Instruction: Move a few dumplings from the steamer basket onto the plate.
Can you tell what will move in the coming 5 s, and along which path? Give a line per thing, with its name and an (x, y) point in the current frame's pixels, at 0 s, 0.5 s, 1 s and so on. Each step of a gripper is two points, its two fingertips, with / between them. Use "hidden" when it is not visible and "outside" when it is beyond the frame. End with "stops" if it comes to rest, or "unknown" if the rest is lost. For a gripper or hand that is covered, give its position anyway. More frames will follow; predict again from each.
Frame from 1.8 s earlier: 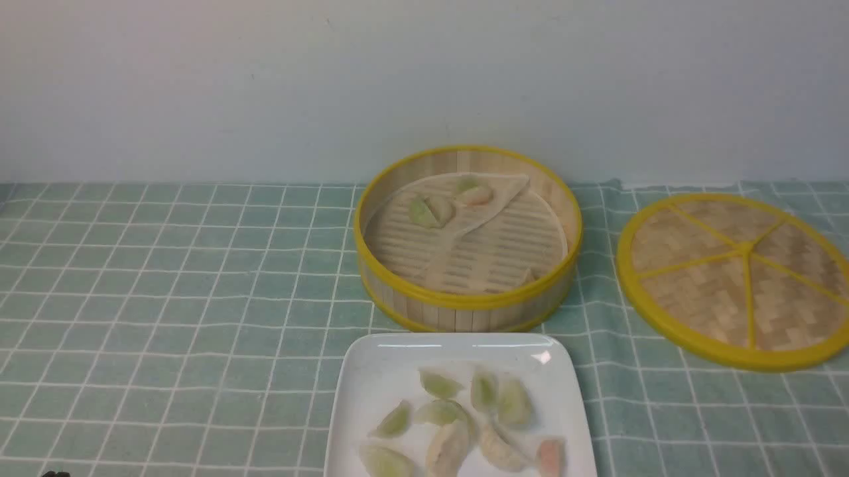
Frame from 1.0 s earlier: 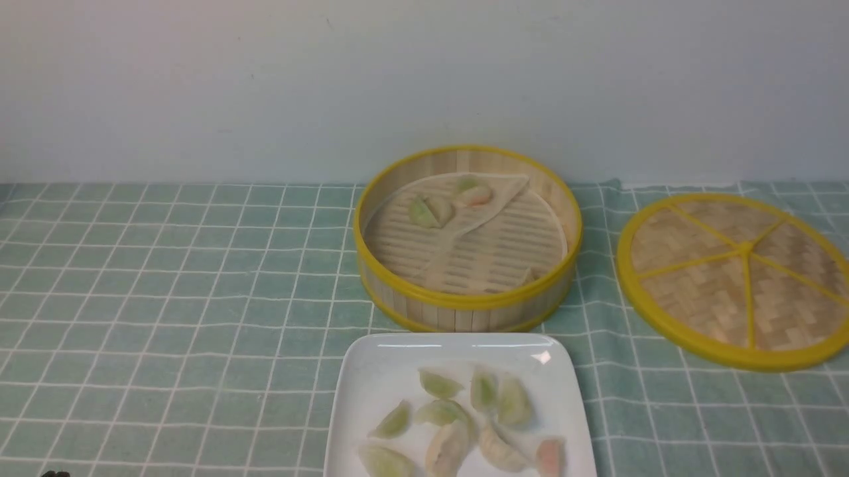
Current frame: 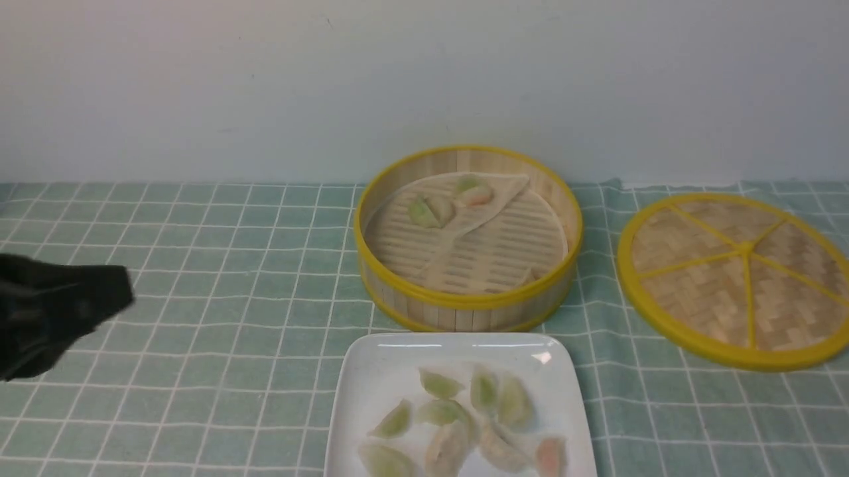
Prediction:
green dumpling: (423, 212) (423, 212) hidden hidden (403, 208) (392, 243) (385, 250) (386, 253) hidden (409, 215) (395, 339)
robot's left gripper: (127, 287)/(127, 287) (323, 232)/(323, 232) (399, 195)/(401, 195) (402, 199)/(445, 217) (405, 209)/(431, 222) (404, 121)/(404, 121) (387, 229)/(401, 241) (384, 239)/(413, 270) (382, 246)/(394, 258) (422, 183)/(439, 193) (385, 363)/(403, 373)

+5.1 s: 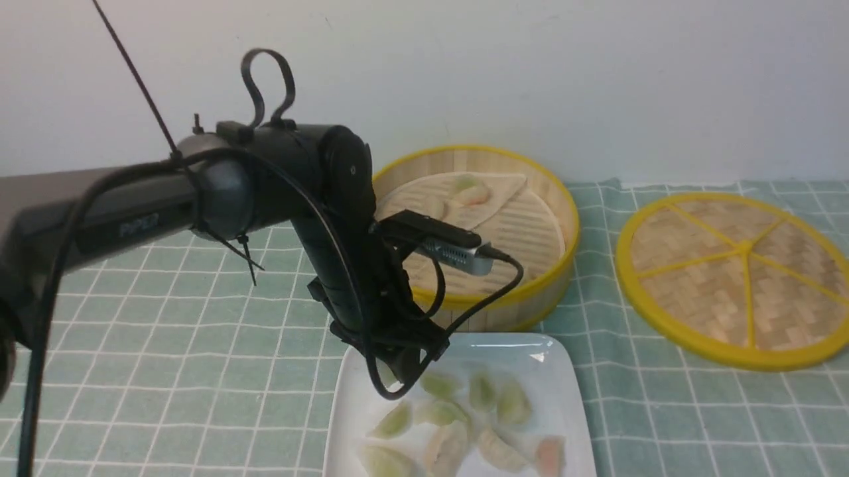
green dumpling: (391, 370) (407, 383) (414, 388) stops
pale cream dumpling: (434, 208) (434, 208) hidden hidden hidden (437, 213) (443, 263) (455, 340) (467, 417) (470, 432) (470, 432)
robot's left gripper: (389, 363)/(409, 374) (399, 226)/(440, 244) (425, 184)/(458, 195) (429, 205)/(458, 219) (432, 209)/(445, 216) (396, 148)/(410, 155) (419, 320)/(433, 331) (459, 399)/(493, 429) (489, 339)/(492, 341) (337, 323)/(337, 323) (217, 342)/(217, 342)

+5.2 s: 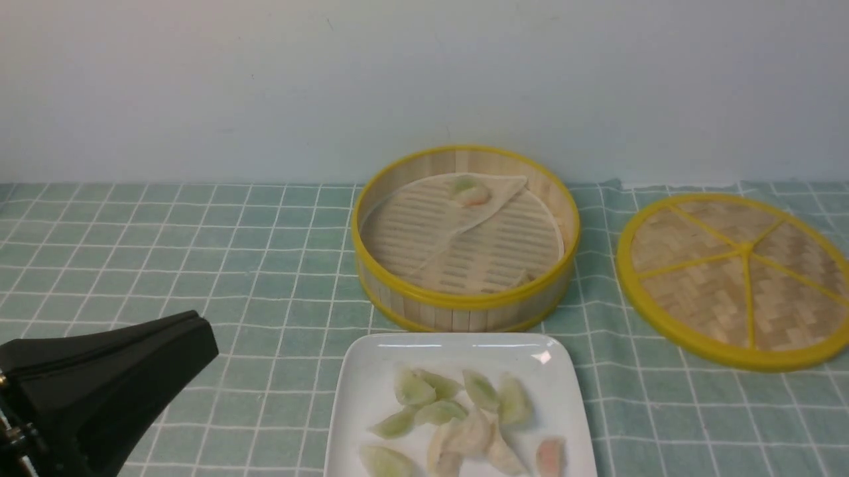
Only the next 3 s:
robot's left gripper: (215, 342)/(215, 342) (103, 374)/(103, 374) outside stops

